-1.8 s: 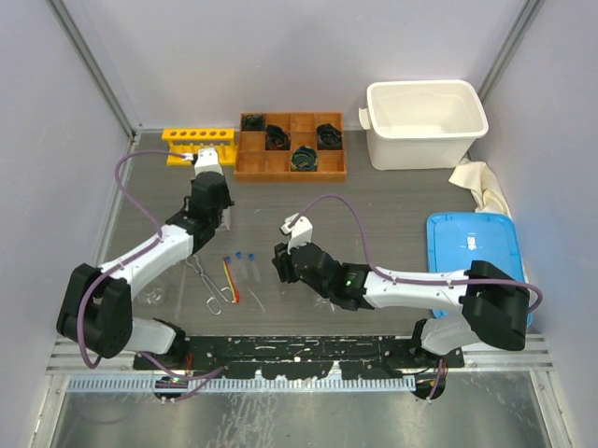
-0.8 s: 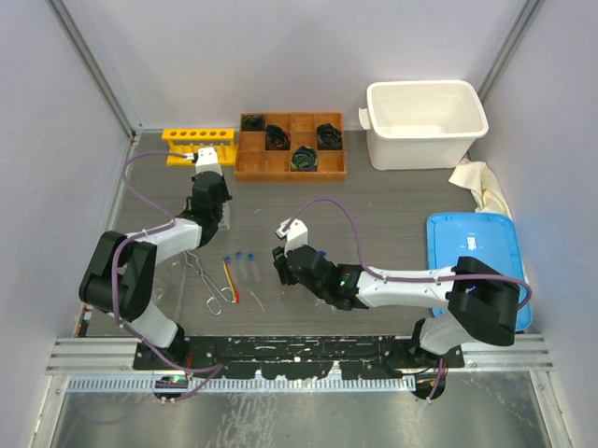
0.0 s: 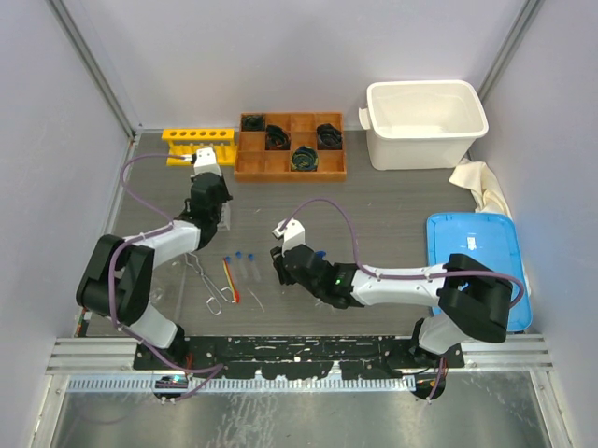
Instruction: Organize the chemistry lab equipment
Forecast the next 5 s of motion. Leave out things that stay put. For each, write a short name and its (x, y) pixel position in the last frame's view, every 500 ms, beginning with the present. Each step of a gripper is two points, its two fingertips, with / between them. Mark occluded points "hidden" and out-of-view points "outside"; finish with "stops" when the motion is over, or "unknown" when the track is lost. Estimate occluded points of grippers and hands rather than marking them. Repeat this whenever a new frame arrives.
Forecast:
robot's left gripper: (217, 180)/(219, 180) (216, 182)/(218, 182) (216, 183)/(218, 182) (215, 185)/(217, 185) (216, 189)/(218, 188) (215, 194)/(220, 193) (207, 195)/(221, 192) (207, 214)/(219, 208) (212, 245)/(223, 239) (214, 247)/(225, 241) (216, 249)/(227, 243)
robot's right gripper: (275, 263)/(285, 257) (274, 263)/(285, 257) (274, 263)/(285, 257) (273, 263)/(284, 257) (273, 263)/(284, 257) (274, 263)/(284, 257) (272, 264)/(283, 257) (250, 267)/(261, 260) (254, 277)/(264, 270) stops

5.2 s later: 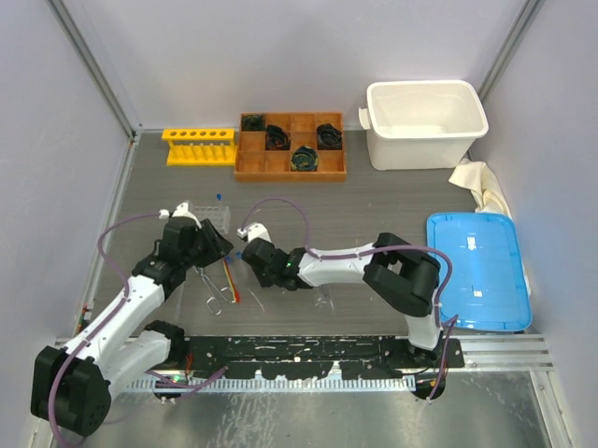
robot's left gripper: (219, 250)/(230, 244) (235, 241)/(245, 236) (247, 240)/(255, 235) (252, 239)/(255, 236) (251, 237)/(253, 236) (217, 209)/(220, 208) (193, 194)/(197, 193) (199, 183)/(202, 182) (204, 185)/(207, 184) stops
robot's right gripper: (261, 274)/(265, 272) (265, 264)/(269, 262) (260, 263)/(264, 261) (260, 262)/(264, 260) (257, 264)/(265, 259) (256, 267)/(264, 262) (259, 267)/(266, 262) stops

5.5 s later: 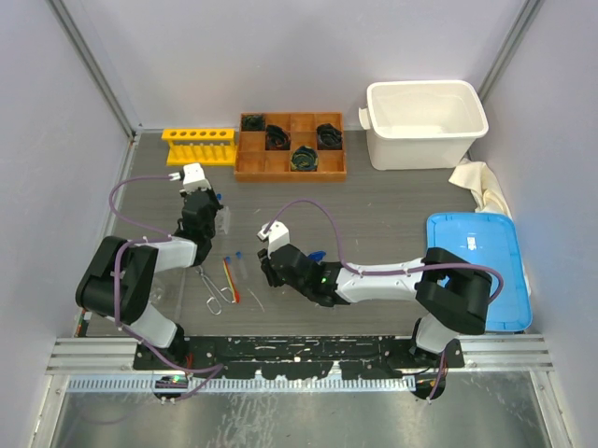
blue-capped test tube: (242, 265) (242, 265) (242, 265) (242, 265) hidden hidden hidden hidden (263, 263) (259, 261) (252, 258)
robot's left gripper: (205, 187)/(208, 186) (205, 189)/(208, 188) (205, 190)/(212, 189) (201, 189)/(214, 186) (204, 211)/(216, 205) (202, 241)/(213, 235) (199, 247)/(211, 240) (200, 249)/(212, 243) (212, 251)/(223, 244) (232, 244)/(242, 237) (240, 242)/(248, 236)
robot's right gripper: (263, 266)/(270, 261) (263, 267)/(270, 262) (263, 266)/(270, 261) (262, 266)/(270, 261) (243, 261)/(251, 256) (243, 274)/(251, 269) (241, 270)/(249, 266) (243, 271)/(247, 268) (261, 273)/(264, 271) (253, 266)/(257, 264) (253, 265)/(256, 262)

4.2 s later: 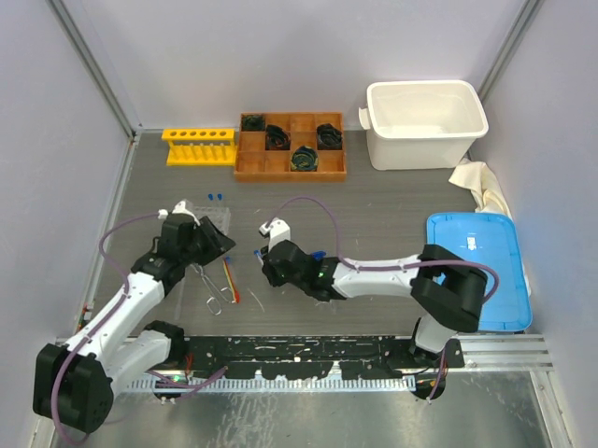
blue-capped test tube: (263, 263) (256, 260) (251, 257) (251, 257) (250, 258) (249, 259) hidden hidden hidden hidden hidden
robot's left gripper: (222, 249)/(232, 242) (237, 243)/(246, 236) (243, 243)/(250, 237) (244, 244)/(250, 239) (246, 244)/(248, 243) (239, 242)/(241, 242) (195, 203)/(197, 202) (181, 194)/(183, 193) (190, 183)/(191, 182) (195, 185)/(196, 184) (195, 188)/(197, 188)
robot's right gripper: (264, 269)/(268, 267) (253, 266)/(256, 264) (253, 264)/(256, 262) (252, 263)/(256, 261) (253, 264)/(257, 261) (249, 267)/(256, 262) (252, 268)/(259, 263) (253, 270)/(260, 265) (251, 266)/(258, 261) (253, 263)/(260, 258) (254, 262)/(261, 257)

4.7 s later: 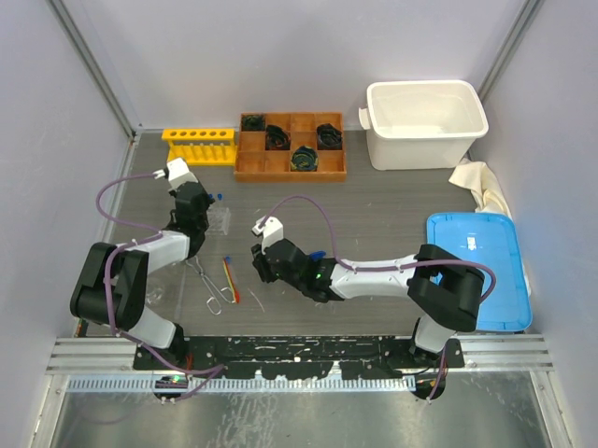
blue-capped test tube: (232, 270) (232, 270) (232, 270) (232, 270) (232, 270) (232, 270) hidden hidden hidden (256, 263) (252, 258)
robot's left gripper: (195, 186)/(197, 185) (196, 189)/(197, 188) (198, 191)/(200, 190) (199, 192)/(206, 190) (193, 198)/(205, 192) (202, 233)/(213, 226) (189, 249)/(200, 243) (189, 259)/(200, 252) (196, 260)/(208, 253) (217, 239)/(227, 233) (239, 238)/(248, 233)
robot's right gripper: (254, 262)/(261, 257) (254, 262)/(261, 257) (256, 260)/(263, 256) (257, 260)/(263, 255) (256, 263)/(264, 258) (234, 262)/(241, 257) (230, 275)/(237, 270) (231, 275)/(238, 270) (235, 272)/(235, 272) (259, 269)/(261, 268) (249, 258)/(251, 257)

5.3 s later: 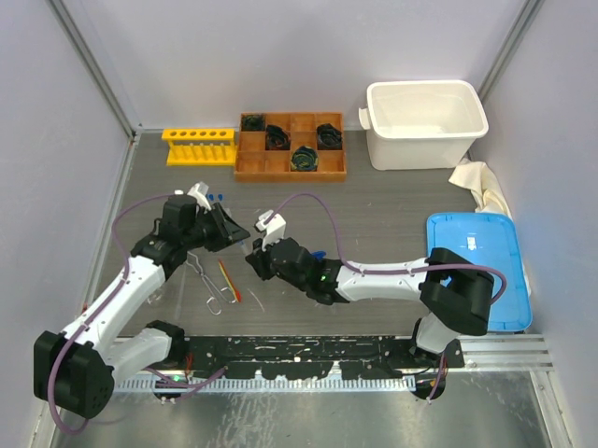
blue-capped test tube: (249, 254) (249, 254) (241, 252) hidden hidden hidden hidden hidden hidden hidden (200, 205)
robot's left gripper: (242, 237)/(248, 233) (243, 237)/(246, 235) (236, 235)/(237, 234) (199, 203)/(201, 202) (181, 187)/(183, 186) (189, 185)/(190, 185) (190, 184)/(191, 183) (191, 186)/(193, 185) (192, 190)/(194, 190) (190, 192)/(198, 189) (182, 184)/(190, 180)
robot's right gripper: (248, 256)/(251, 255) (250, 254)/(252, 253) (253, 260)/(262, 254) (269, 262)/(278, 256) (273, 265)/(281, 260) (281, 259)/(290, 255) stops

